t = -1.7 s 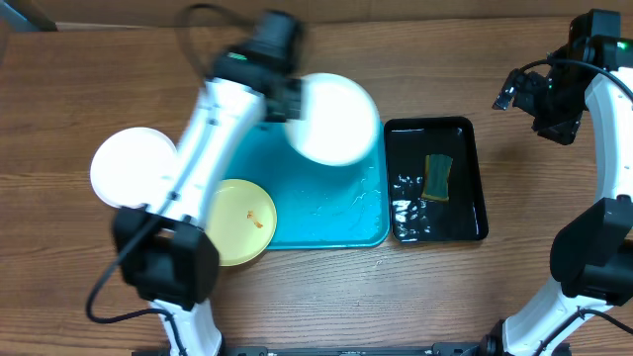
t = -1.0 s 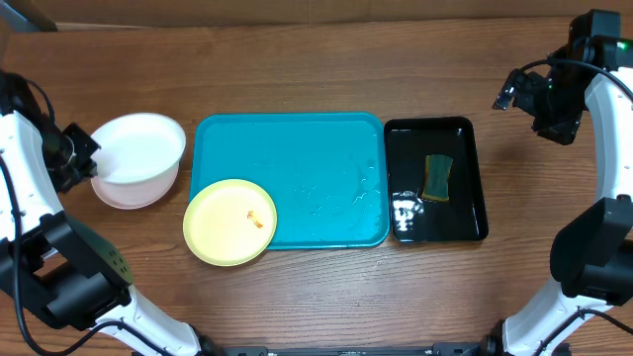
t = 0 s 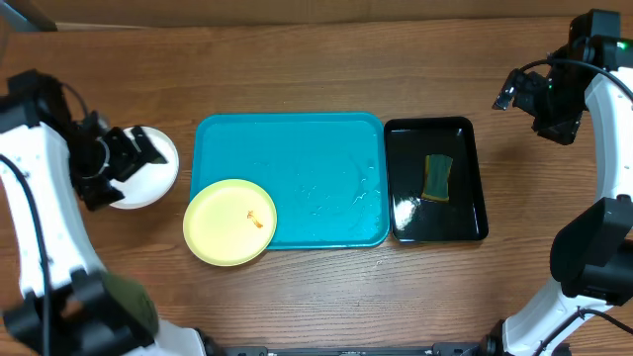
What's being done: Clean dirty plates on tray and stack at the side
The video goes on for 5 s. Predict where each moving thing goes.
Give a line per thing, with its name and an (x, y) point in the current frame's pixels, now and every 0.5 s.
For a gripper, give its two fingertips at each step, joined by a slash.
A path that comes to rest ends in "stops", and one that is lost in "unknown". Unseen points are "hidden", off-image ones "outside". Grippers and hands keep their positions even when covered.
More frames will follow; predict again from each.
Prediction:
yellow plate: (229, 222) (229, 222) (229, 222) (235, 217) (267, 201) (316, 186) (318, 188) (318, 188) (308, 183) (293, 175) (291, 175)
robot's left gripper: (126, 195)/(166, 161) (156, 234)/(200, 208) (177, 247)/(196, 233) (188, 248)/(196, 243) (219, 213)/(220, 213) (264, 197)/(274, 194) (261, 159)/(281, 156) (265, 195)/(281, 192) (270, 180)/(274, 180) (247, 177)/(253, 175) (246, 177)/(253, 175)
robot's right gripper: (494, 108)/(538, 132) (494, 108)/(538, 132) (494, 108)/(538, 132) (494, 108)/(538, 132) (494, 108)/(538, 132) (494, 108)/(538, 132) (494, 108)/(538, 132) (494, 108)/(538, 132) (482, 120)/(512, 137) (431, 175)/(462, 180) (432, 192)/(445, 194)

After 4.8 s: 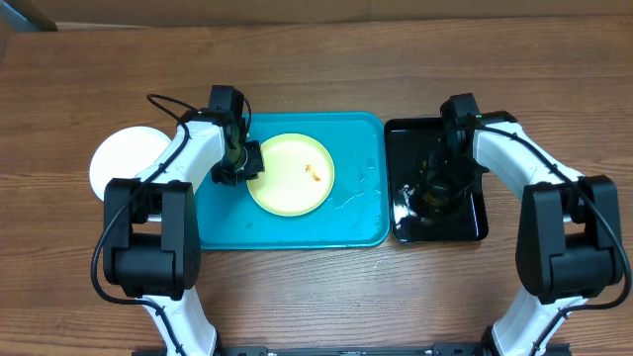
yellow plate: (291, 175) (291, 175) (291, 175) (291, 175) (291, 175) (293, 168) (302, 171) (309, 174) stops
green and yellow sponge: (435, 183) (438, 182) (438, 183) (439, 185) (439, 186) (440, 171) (444, 168) (430, 158) (326, 156) (331, 170) (330, 172)
robot's left gripper: (246, 177)/(253, 175) (245, 177)/(253, 175) (243, 177)/(255, 174) (240, 178)/(257, 173) (240, 178)/(257, 174) (252, 174)/(252, 174) (262, 176)/(262, 176) (268, 177)/(268, 177) stops
robot's right gripper: (440, 192)/(440, 192) (426, 167)/(449, 172) (423, 173)/(445, 177) (429, 184)/(455, 189) (430, 185)/(449, 188) (441, 170)/(441, 170) (444, 167)/(444, 167) (425, 155)/(425, 155) (331, 144)/(331, 144) (338, 163)/(338, 163) (330, 169)/(334, 167)

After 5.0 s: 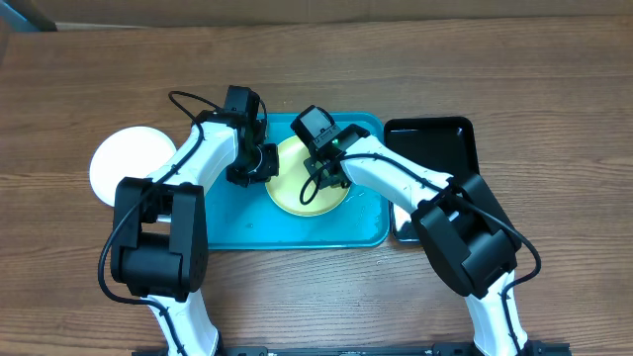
yellow plate: (309, 174) (309, 174) (309, 174) (309, 169) (311, 146) (312, 123) (370, 114) (419, 107) (383, 106) (273, 118) (163, 130)
green and yellow sponge: (330, 172) (318, 172) (367, 137) (436, 159) (432, 168) (429, 177) (428, 179) (428, 179) hidden hidden (428, 179)
robot's left gripper: (267, 177)/(269, 177) (267, 177)/(269, 177) (265, 178)/(270, 177) (261, 176)/(274, 175) (268, 175)/(268, 175) (266, 129)/(266, 129) (333, 99)/(333, 99) (400, 93)/(400, 93) (402, 89)/(402, 89) (303, 101)/(303, 101) (119, 142)/(119, 142)
robot's right gripper: (330, 169)/(334, 167) (300, 188)/(300, 188) (376, 136)/(376, 136) (431, 169)/(431, 169) (442, 132)/(472, 141) (504, 105)/(546, 128) (508, 98)/(550, 121) stops

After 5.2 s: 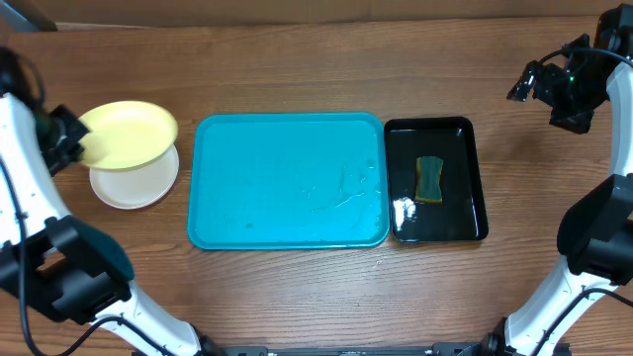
yellow plate: (127, 134) (115, 152) (127, 162) (133, 167) stops
robot's left gripper: (83, 159)/(83, 159) (72, 183)/(72, 183) (97, 169)/(128, 134) (188, 135)/(224, 116) (206, 135)/(246, 121) stops
robot's right gripper: (508, 98)/(550, 121) (508, 98)/(550, 121) (508, 98)/(550, 121) (508, 98)/(550, 121) (508, 98)/(550, 121) (541, 72)/(606, 84) (631, 306)/outside (590, 251)/outside (473, 197)/(534, 182) (453, 205)/(504, 196) (453, 204)/(504, 196)

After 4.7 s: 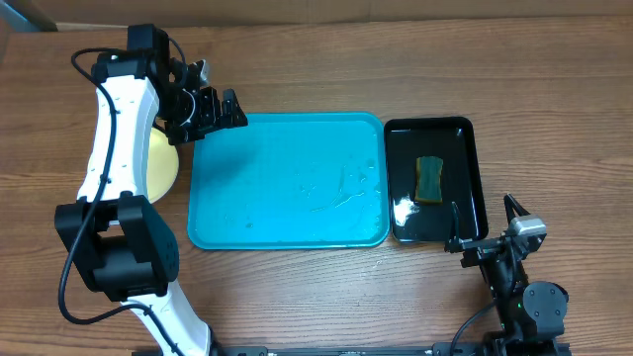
robot's left gripper: (205, 136)/(245, 122) (205, 136)/(245, 122) (193, 127)/(237, 115) (133, 140)/(203, 143) (159, 230)/(220, 233) (144, 195)/(217, 210) (165, 194)/(222, 198) (173, 211)/(224, 207) stops

